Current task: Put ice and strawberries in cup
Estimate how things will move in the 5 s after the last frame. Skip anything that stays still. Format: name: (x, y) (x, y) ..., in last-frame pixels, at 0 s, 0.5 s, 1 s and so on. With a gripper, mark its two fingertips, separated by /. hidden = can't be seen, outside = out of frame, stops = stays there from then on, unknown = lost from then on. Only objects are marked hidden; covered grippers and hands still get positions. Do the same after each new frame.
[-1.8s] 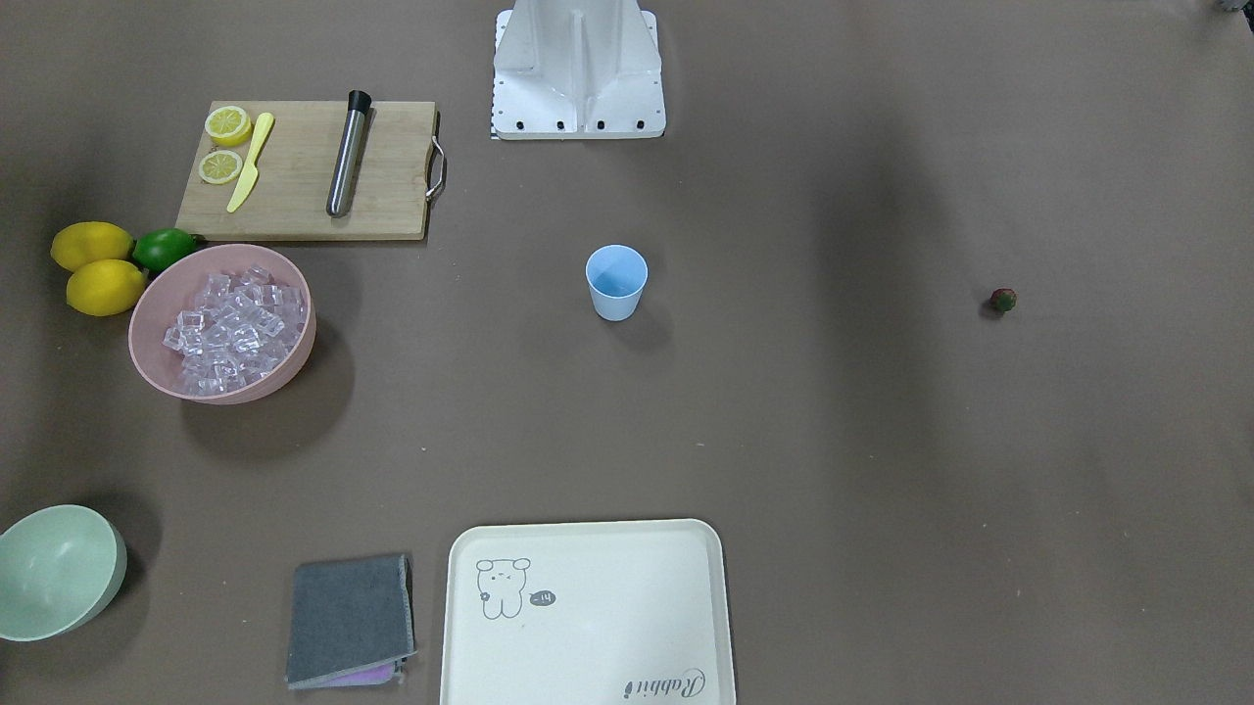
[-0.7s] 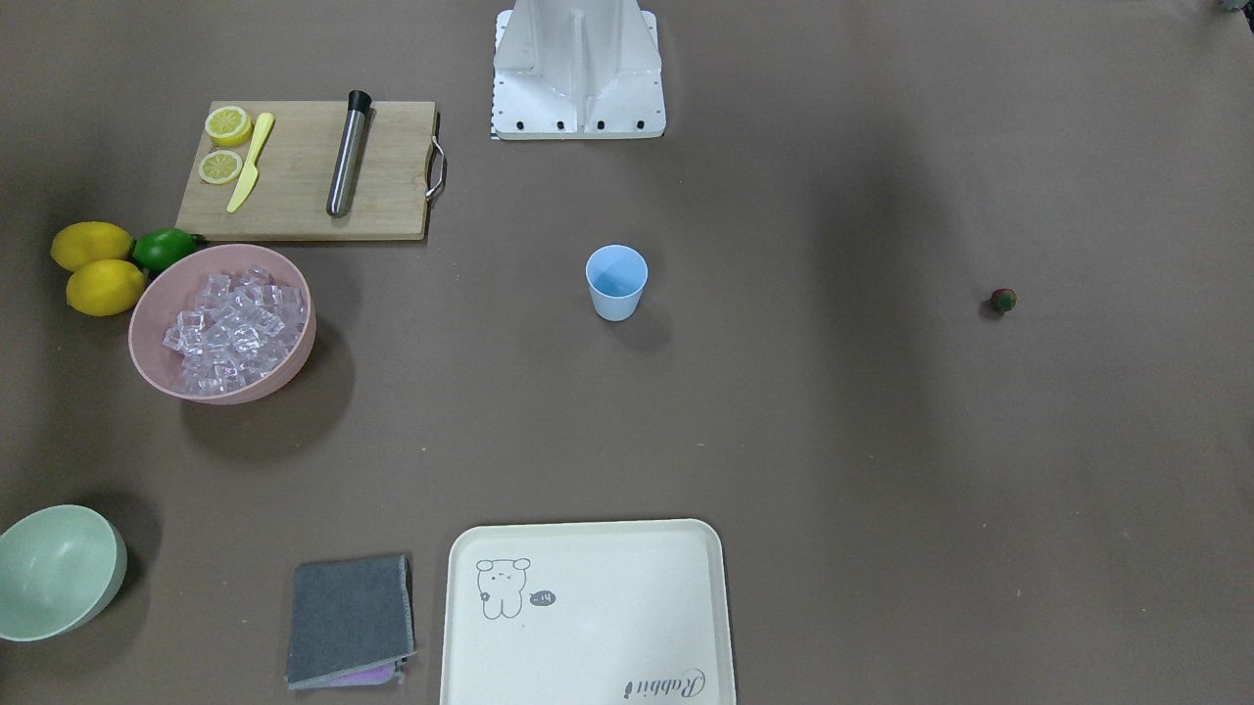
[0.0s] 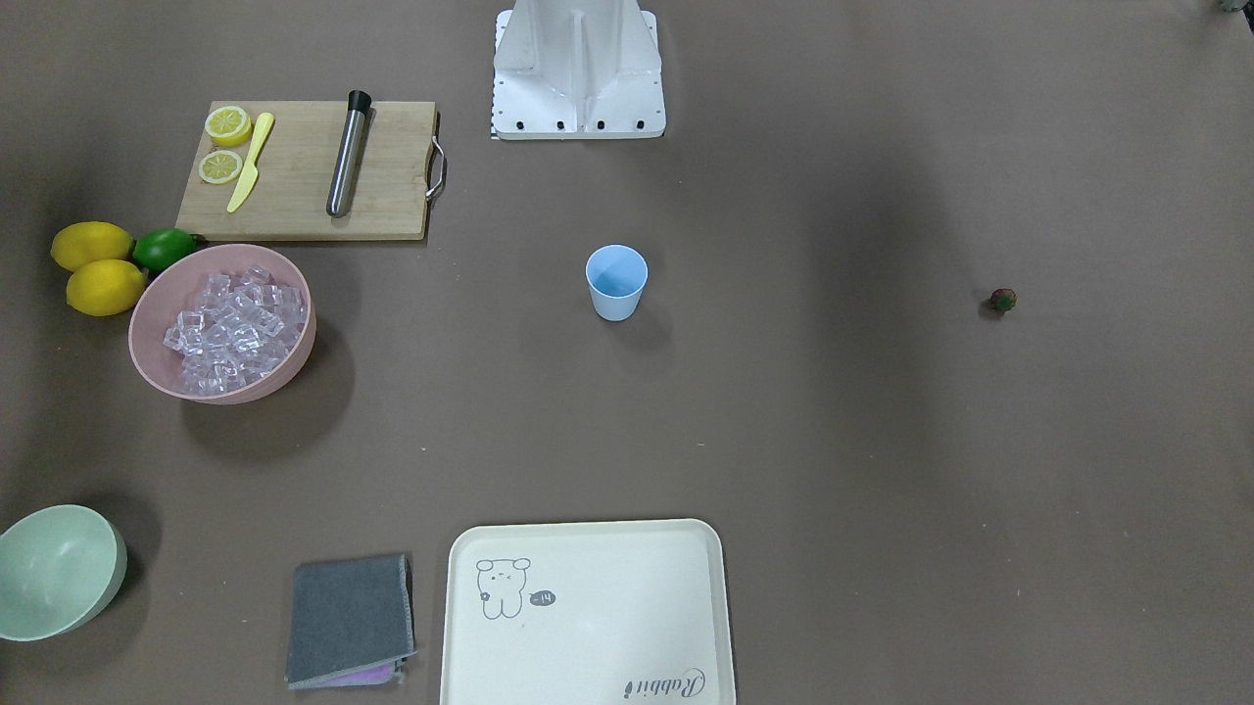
black two-finger gripper: outside outside outside outside (166, 373)/(245, 341) (165, 365)/(233, 340) (170, 356)/(229, 336) (193, 346)/(251, 326) (216, 341)/(268, 321) (222, 343)/(265, 328) (228, 344)/(261, 334)

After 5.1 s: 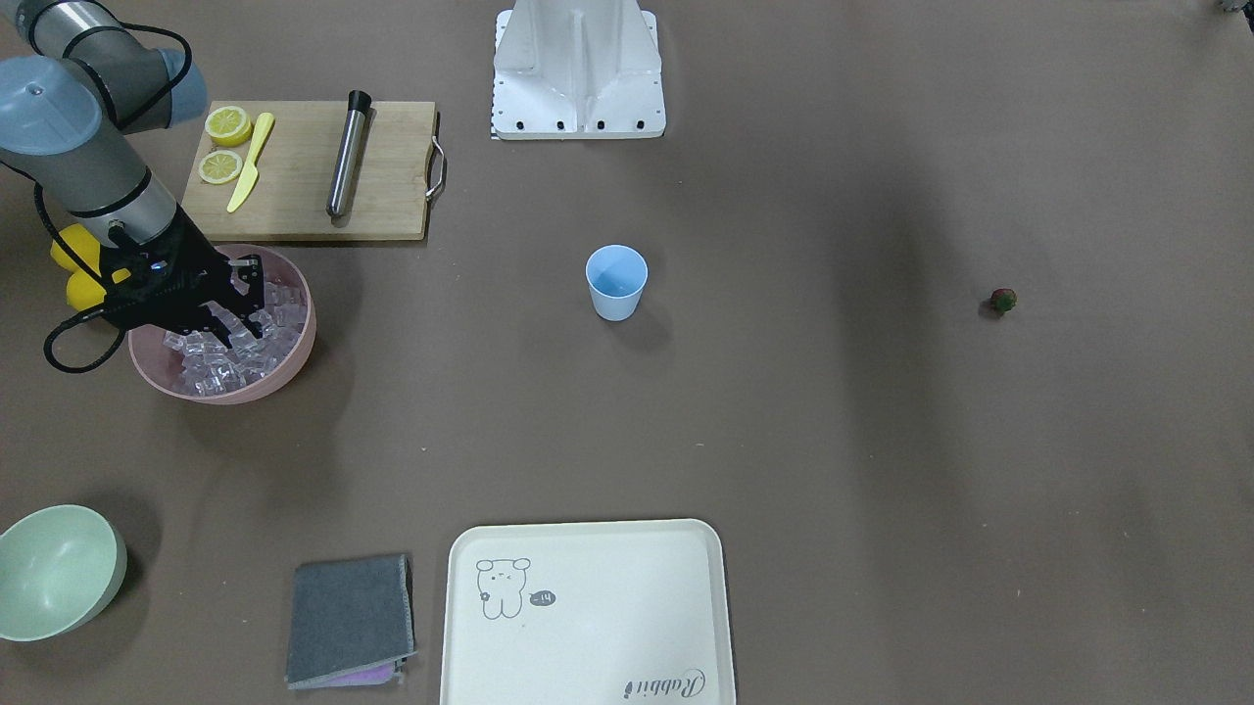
clear ice cube: (243, 335) (265, 335) (287, 335) (309, 335) (423, 303) (515, 280) (561, 272) (607, 265) hidden hidden hidden
black two-finger gripper: (229, 345)/(261, 335) (251, 344)/(282, 331) (273, 343)/(303, 327) (295, 343)/(325, 323) (410, 312)/(436, 292) (503, 290)/(526, 268) (549, 283)/(571, 262) (595, 277)/(615, 255) (596, 283)/(625, 254) (583, 292)/(628, 251) (570, 300)/(630, 247)

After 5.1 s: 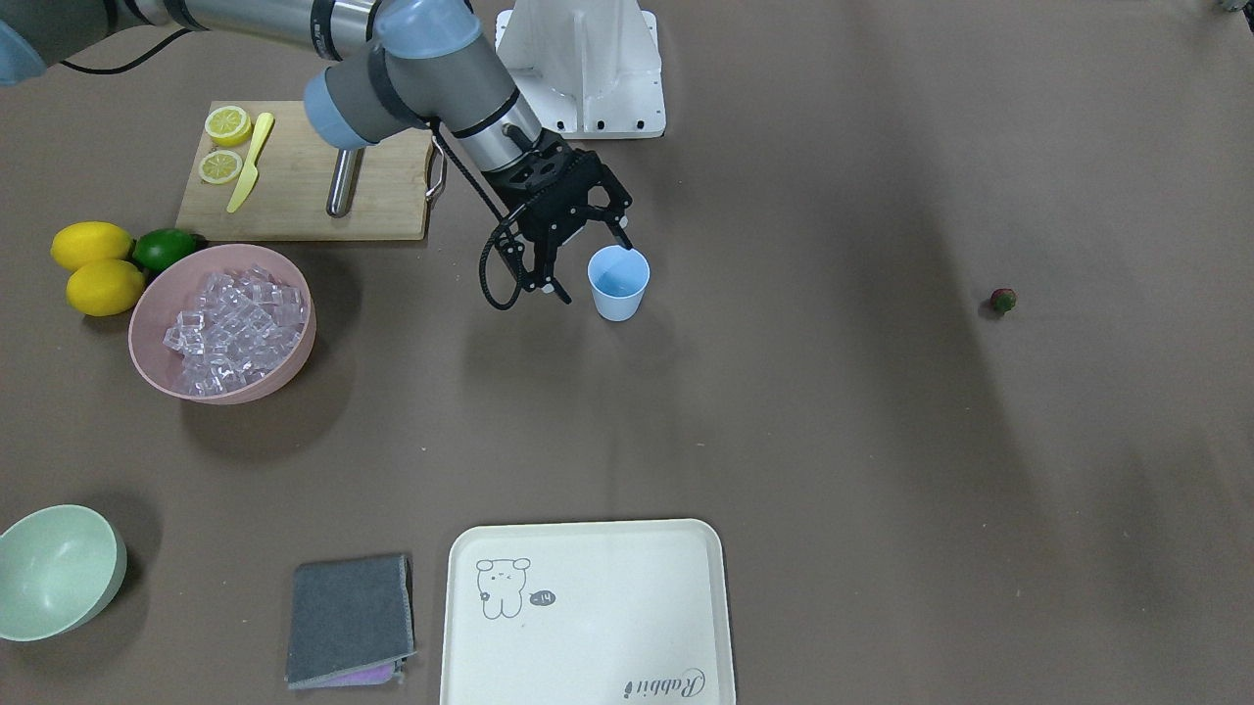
black two-finger gripper: (568, 302)/(631, 247) (418, 335)/(482, 287) (267, 369)/(334, 327) (152, 387)/(220, 351) (142, 362)/(209, 331) (141, 340)/(207, 313) (160, 327)/(223, 300) (185, 316)/(238, 294) (202, 310)/(249, 290) (204, 311)/(249, 292) (205, 314)/(241, 298)

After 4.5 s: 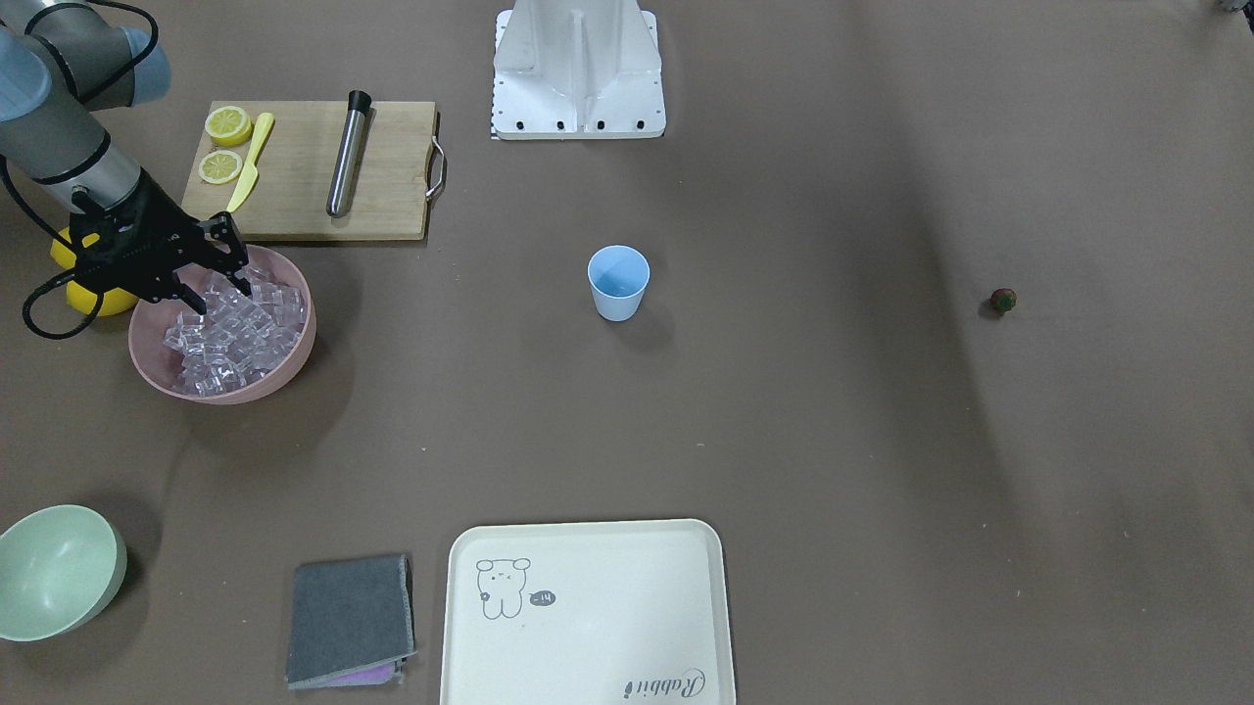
clear ice cube: (219, 294) (218, 300) (216, 306) (224, 318) (253, 328) (351, 306) (450, 285) (530, 266) (584, 250) (626, 242) (623, 264)
black two-finger gripper: (204, 311)/(249, 292) (205, 314)/(240, 298) (205, 316)/(231, 304) (214, 326)/(237, 315) (243, 337)/(268, 323) (341, 316)/(364, 301) (440, 295)/(461, 278) (521, 275)/(540, 258) (576, 258)/(594, 243) (619, 250)/(637, 236) (618, 272)/(637, 259)

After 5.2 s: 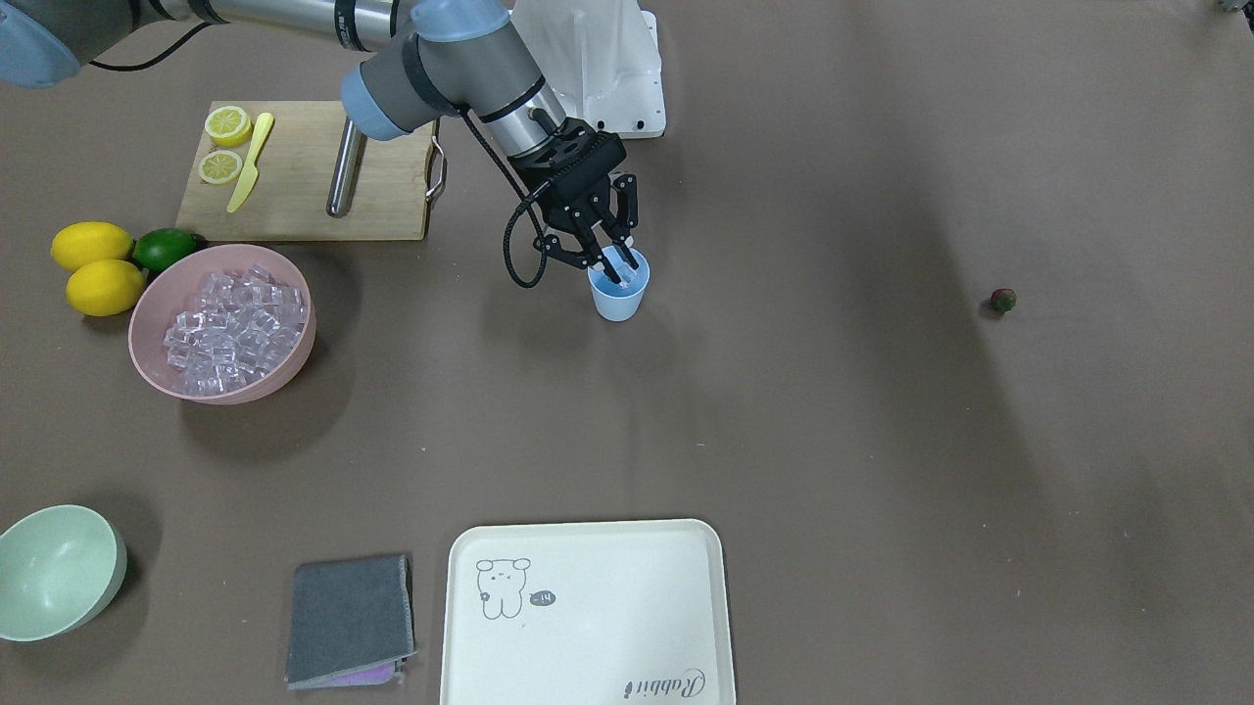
black two-finger gripper: (617, 282)/(637, 268) (598, 289)/(639, 254) (575, 299)/(637, 244) (516, 335)/(585, 281) (456, 372)/(533, 319) (436, 382)/(514, 333) (327, 403)/(409, 352) (191, 427)/(279, 373) (149, 405)/(230, 359) (123, 376)/(194, 339) (135, 365)/(203, 337)

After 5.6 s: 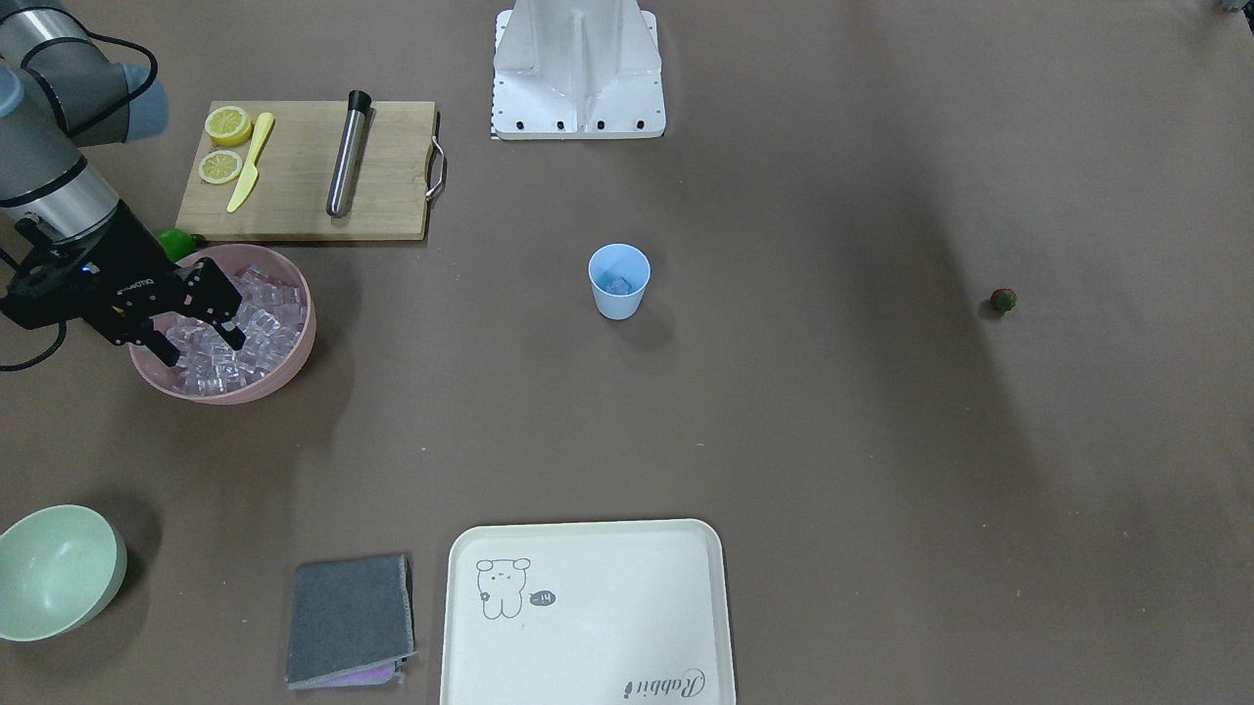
black two-finger gripper: (174, 362)/(241, 345) (180, 365)/(247, 352) (186, 369)/(252, 359) (194, 371)/(251, 364) (206, 373)/(244, 368) (217, 376)/(237, 371) (215, 376)/(229, 371) (199, 374)/(218, 368) (187, 368)/(220, 361) (195, 355)/(254, 345) (200, 347)/(274, 335)

